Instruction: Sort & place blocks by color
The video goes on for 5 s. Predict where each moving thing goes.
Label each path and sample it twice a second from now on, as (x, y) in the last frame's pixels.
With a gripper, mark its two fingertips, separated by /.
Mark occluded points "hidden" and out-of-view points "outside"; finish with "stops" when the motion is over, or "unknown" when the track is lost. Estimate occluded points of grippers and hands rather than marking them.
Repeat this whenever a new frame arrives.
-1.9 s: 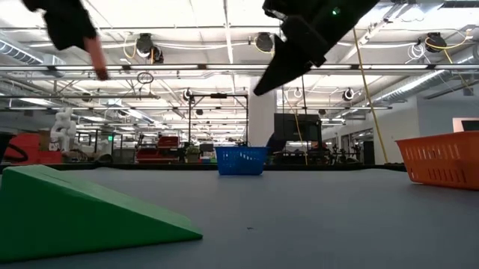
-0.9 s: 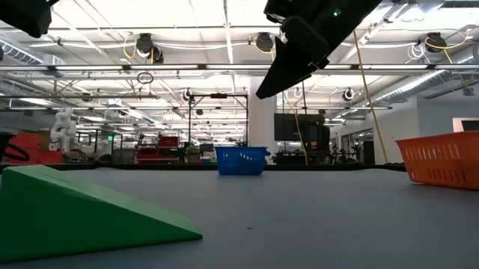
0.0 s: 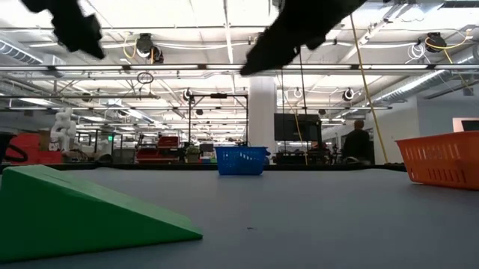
green wedge block: (84, 215) (84, 215) (84, 215) (84, 215) (87, 212) (95, 190) (104, 156) (176, 122) (225, 101) (240, 115) (236, 116)
robot's left gripper: (101, 62)/(87, 37) (144, 35)/(137, 15) (178, 20)/outside (181, 30)/(182, 3) (184, 20)/outside (184, 21)/outside (184, 21)/outside (184, 20)/outside (183, 14)/outside (183, 8)/outside (187, 11)/outside
robot's right gripper: (256, 61)/(250, 77) outside/(238, 26) outside/(168, 37) (102, 93)/(129, 130) (117, 188)/(140, 175) (137, 192)/(142, 185) (141, 163)/(145, 161) (205, 108)/(198, 114) (238, 94)/(235, 97) (247, 116)/(247, 115) (242, 120)/(243, 120)

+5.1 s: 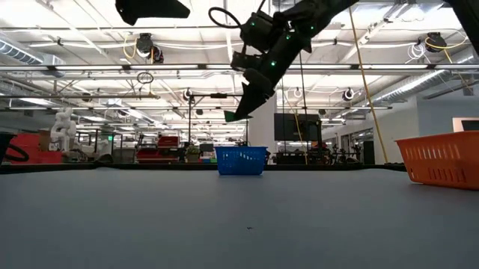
robot's left gripper: (190, 13)/outside (197, 21)/(199, 4) (193, 21)/(195, 9) (209, 36)/(210, 24) (216, 30)/(213, 14) outside (152, 18)/(152, 18) (120, 45)/(120, 45) (112, 66)/(112, 66) stops
robot's right gripper: (240, 119)/(241, 119) (243, 133)/(245, 133) (245, 132)/(253, 129) (251, 61)/(253, 74) (251, 23)/(249, 44) (261, 2)/(257, 19) (314, 23)/(314, 24) (365, 45)/(365, 45) (379, 67)/(379, 67) (379, 71)/(379, 71) (379, 72)/(379, 72)

